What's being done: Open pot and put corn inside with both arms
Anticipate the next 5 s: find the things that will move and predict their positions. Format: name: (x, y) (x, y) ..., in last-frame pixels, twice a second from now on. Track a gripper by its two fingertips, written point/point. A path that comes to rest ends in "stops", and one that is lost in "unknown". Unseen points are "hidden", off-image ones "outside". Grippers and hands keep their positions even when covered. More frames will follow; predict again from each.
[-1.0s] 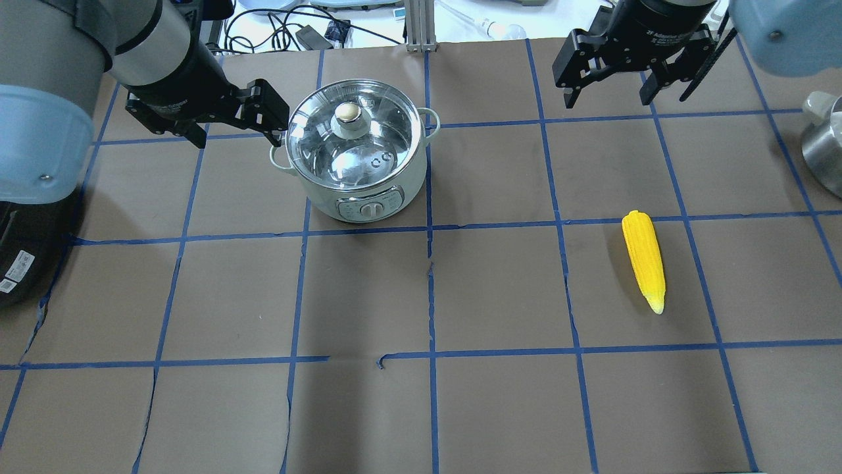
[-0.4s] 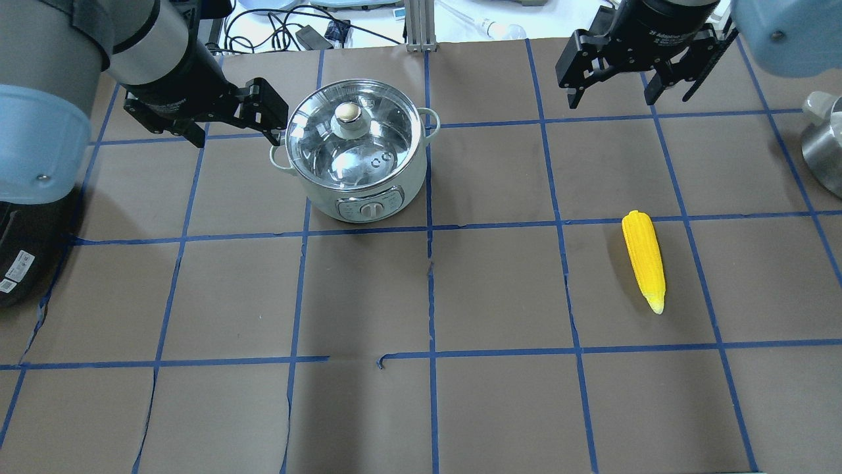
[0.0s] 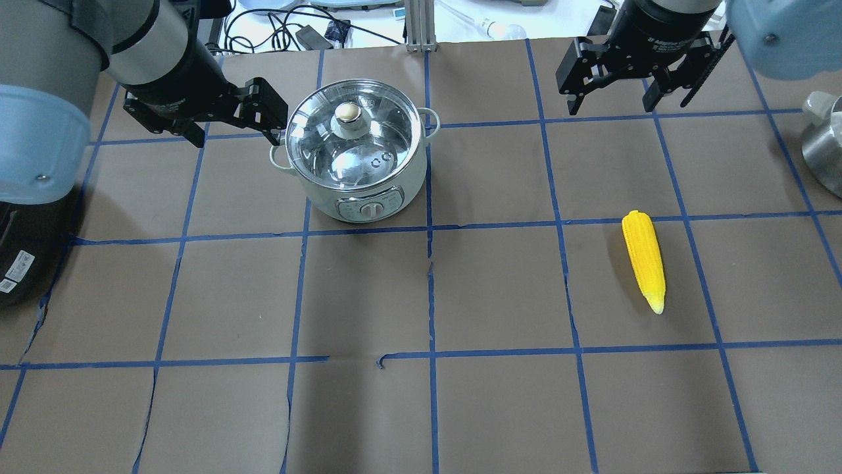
glass pot lid: (354, 133) (354, 133) (354, 133) (354, 133) (354, 133) (354, 133) (353, 132) (338, 121) (324, 110) (296, 105) (227, 124)
yellow corn cob: (645, 261) (645, 261) (645, 261) (645, 261) (645, 261) (645, 261) (643, 259) (622, 230) (600, 201) (567, 168) (493, 125)
robot's left gripper: (206, 141)/(275, 139) (206, 141)/(275, 139) (206, 141)/(275, 139) (199, 136)/(266, 132) (232, 94)/(290, 88) (301, 106)/(354, 98) (321, 121)/(371, 115) (334, 124)/(365, 121) (333, 108)/(359, 105) (275, 87)/(302, 84) (202, 111)/(228, 110)
robot's right gripper: (574, 109)/(643, 107) (597, 116)/(664, 118) (627, 157)/(692, 161) (646, 200)/(705, 205) (618, 223)/(669, 229) (612, 233)/(660, 235) (615, 241)/(660, 240) (624, 238)/(646, 237) (615, 188)/(633, 188) (549, 144)/(568, 144) (480, 96)/(500, 96)

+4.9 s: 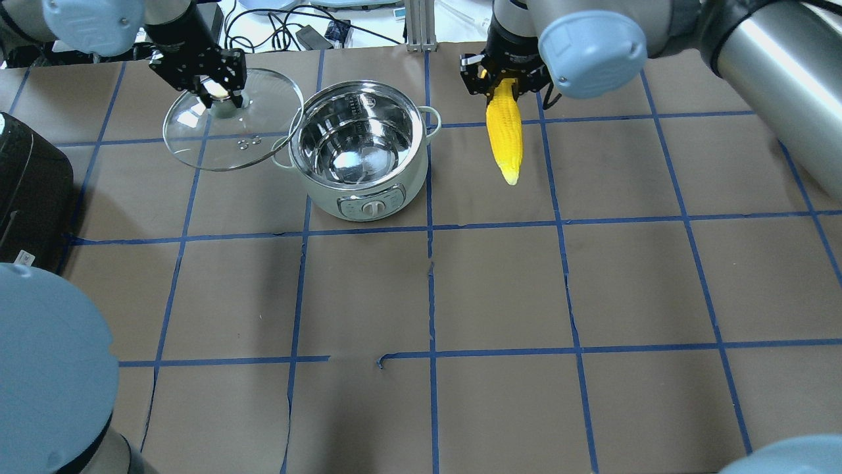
glass pot lid: (233, 118) (192, 164) (182, 203) (185, 221) stops
yellow corn cob: (505, 129) (412, 104) (360, 120) (355, 133) (367, 147) stops
robot's left gripper: (211, 105)/(237, 104) (168, 151)/(192, 154) (160, 194)/(183, 198) (164, 213)/(186, 218) (151, 209)/(190, 218) (139, 185)/(182, 195) (147, 136)/(198, 144) (185, 123)/(249, 125) (192, 123)/(262, 124) (188, 129)/(259, 130) (186, 129)/(256, 130)
robot's right gripper: (488, 102)/(509, 102) (398, 78)/(417, 82) (358, 96)/(376, 100) (345, 105)/(373, 110) (331, 99)/(381, 108) (366, 88)/(420, 93) (480, 110)/(540, 112) (520, 180)/(584, 178) (535, 154)/(601, 150) (555, 138)/(623, 131) (582, 124)/(654, 119)

